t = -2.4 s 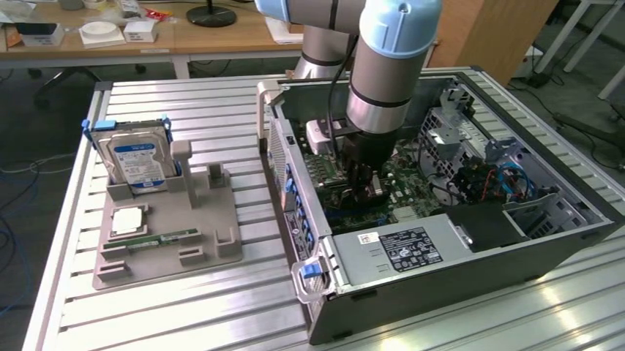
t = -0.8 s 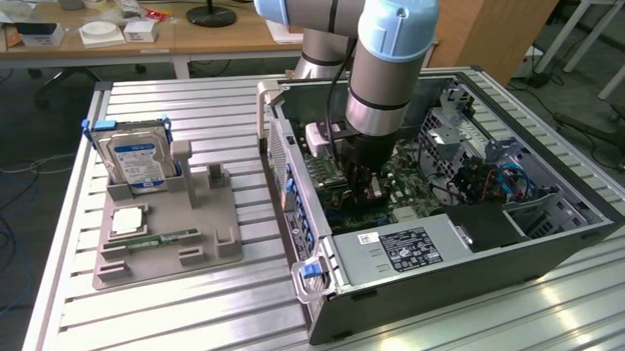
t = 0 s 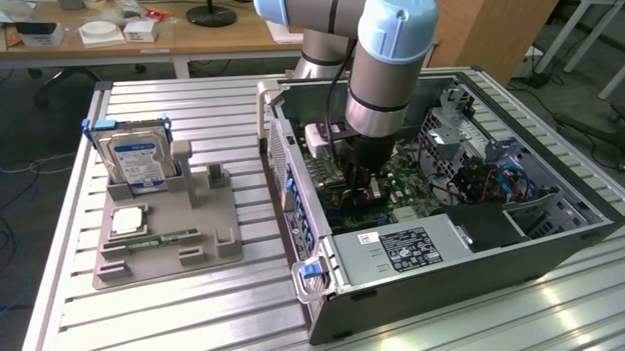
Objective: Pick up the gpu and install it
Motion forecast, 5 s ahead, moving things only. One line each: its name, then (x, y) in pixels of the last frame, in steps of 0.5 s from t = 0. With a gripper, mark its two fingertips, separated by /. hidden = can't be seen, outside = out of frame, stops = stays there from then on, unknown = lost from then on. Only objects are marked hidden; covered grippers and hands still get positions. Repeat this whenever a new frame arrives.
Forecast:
gripper: (349, 199)/(353, 210) (350, 196)/(354, 207) (351, 191)/(356, 202) (352, 187)/(357, 198) (353, 187)/(357, 197) (355, 191)/(355, 192) (355, 191)/(355, 191) (356, 189)/(356, 189) stops

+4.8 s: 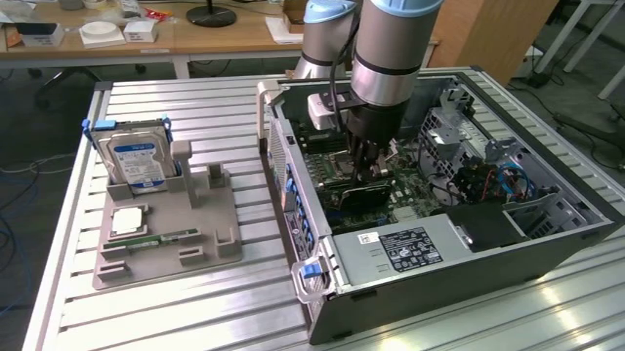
gripper: (357, 186)/(357, 186) (357, 186)/(357, 186) (357, 186)/(357, 186) (357, 186)/(357, 186) (357, 186)/(357, 186) (355, 186)/(355, 186) (352, 186)/(352, 186) (350, 187)/(350, 188) (347, 188)/(347, 188) (344, 188)/(344, 188) (338, 188)/(338, 189)

